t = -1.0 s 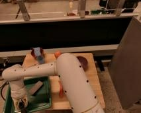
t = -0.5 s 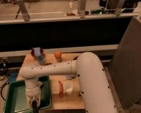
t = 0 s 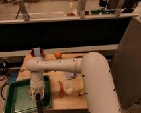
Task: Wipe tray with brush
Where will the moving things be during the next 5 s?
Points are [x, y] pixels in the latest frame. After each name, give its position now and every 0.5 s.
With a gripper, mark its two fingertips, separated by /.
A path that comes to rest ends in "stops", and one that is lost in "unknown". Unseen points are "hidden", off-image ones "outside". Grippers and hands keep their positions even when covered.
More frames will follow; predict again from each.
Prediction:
black brush: [39, 104] [31, 101] [24, 103] [17, 105] [18, 109] [27, 110] [35, 109] [37, 106] [37, 107] [31, 108] [25, 106]
robot's right gripper: [39, 101]/[38, 101] [30, 96]/[29, 96] [23, 96]/[22, 97] [16, 102]/[14, 102] [16, 110]/[14, 111] [28, 109]/[26, 110] [35, 106]/[34, 107] [37, 102]/[36, 102] [37, 104]/[36, 104] [30, 107]/[28, 107] [23, 104]/[22, 105]

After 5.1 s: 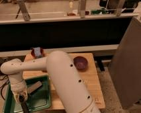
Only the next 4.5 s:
black brush: [24, 106] [26, 104] [23, 104] [27, 106] [31, 109] [31, 109] [29, 107] [25, 107] [19, 110] [21, 112]
gray rectangular block: [35, 87] [35, 87] [33, 88] [33, 88] [32, 88] [31, 88] [30, 89] [27, 90] [23, 92] [23, 92]
robot's right gripper: [23, 103]/[22, 103] [25, 99]/[24, 99] [22, 100]/[21, 100] [18, 107]/[17, 107] [27, 109]/[26, 110] [39, 106]/[38, 106] [35, 101]/[34, 101] [24, 105]/[22, 105] [18, 110]/[17, 110] [24, 111]/[23, 112]

